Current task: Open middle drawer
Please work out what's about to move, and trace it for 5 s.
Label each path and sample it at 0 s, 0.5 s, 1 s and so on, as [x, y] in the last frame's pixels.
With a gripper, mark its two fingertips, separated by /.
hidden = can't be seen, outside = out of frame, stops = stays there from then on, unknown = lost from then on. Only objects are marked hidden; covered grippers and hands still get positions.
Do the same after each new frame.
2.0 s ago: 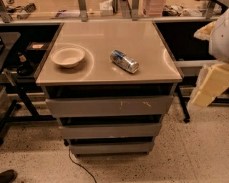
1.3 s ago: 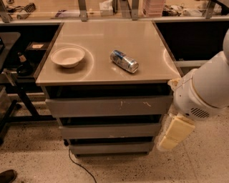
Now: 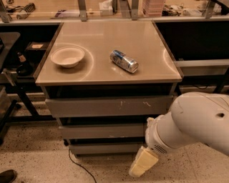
robot gripper: [148, 120]/[133, 174] [146, 123]/[130, 173] [144, 126]/[126, 172] [140, 128]/[121, 169] [137, 129]/[118, 166] [135, 130]/[116, 166] [133, 129]/[112, 162] [131, 127]/[111, 157] [130, 125]/[111, 153] [127, 124]/[110, 151] [126, 124]/[109, 149]

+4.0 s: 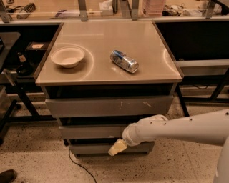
gray drawer: [110, 128] [110, 128] [110, 128] [110, 128] [110, 128] [110, 128] [110, 128] [110, 132] [111, 134] stops
robot gripper: [130, 125]/[111, 153] [127, 124]/[110, 151] [126, 124]/[109, 149] [124, 123]/[109, 147] [122, 122]/[108, 146] [119, 123]/[105, 146] [116, 124]/[103, 148] [118, 129]/[106, 155] [122, 133]/[108, 162] [126, 135]/[110, 167] [124, 133]/[109, 165]

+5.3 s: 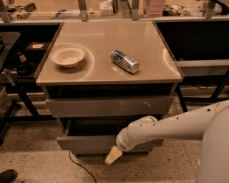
gray drawer: [111, 135] [111, 135] [111, 135] [111, 136] [111, 137] [111, 141] stops
robot gripper: [122, 132]/[108, 163] [120, 130]/[108, 159] [120, 131]/[109, 158] [121, 134]/[112, 161] [125, 137]/[114, 166] [127, 141]/[117, 170] [131, 144]/[119, 177] [129, 142]/[117, 174] [127, 140]/[116, 171] [126, 140]/[116, 170] [127, 143]/[117, 174]

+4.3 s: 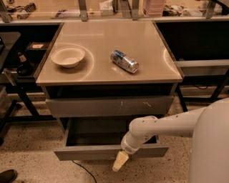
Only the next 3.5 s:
gray drawer: [111, 141] [111, 142] [111, 143] [111, 144] [111, 145] [111, 147] [112, 149] [112, 152]
robot gripper: [125, 139]/[115, 169] [127, 142]/[117, 173] [128, 145]/[118, 176] [130, 147]/[120, 178] [132, 150]/[121, 181] [135, 153]/[123, 182] [139, 157]/[128, 182] [142, 162]/[131, 182]

